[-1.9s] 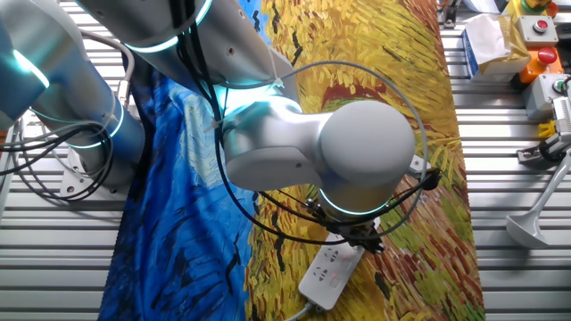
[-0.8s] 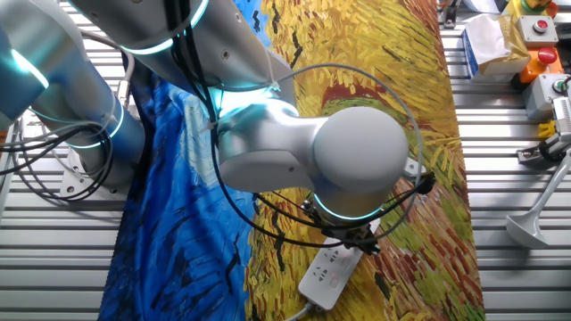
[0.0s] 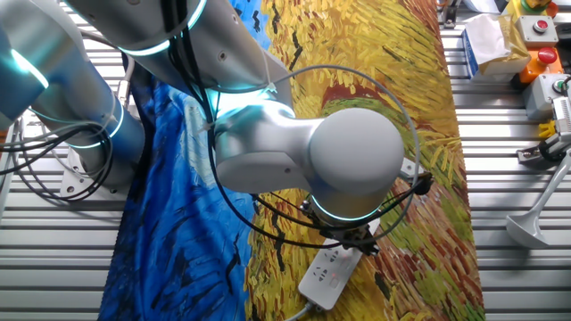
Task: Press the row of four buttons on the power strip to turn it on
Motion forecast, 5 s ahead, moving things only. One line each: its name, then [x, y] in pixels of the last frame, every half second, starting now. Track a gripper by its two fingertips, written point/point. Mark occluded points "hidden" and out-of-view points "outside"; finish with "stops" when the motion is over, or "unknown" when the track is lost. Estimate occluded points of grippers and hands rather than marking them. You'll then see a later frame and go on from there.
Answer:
black gripper: [335, 233]/[341, 236] [335, 227]/[341, 231] [337, 226]/[343, 230] [343, 235]/[349, 238] [346, 236]/[353, 240] [347, 222]/[353, 225] [347, 210]/[354, 213] stops

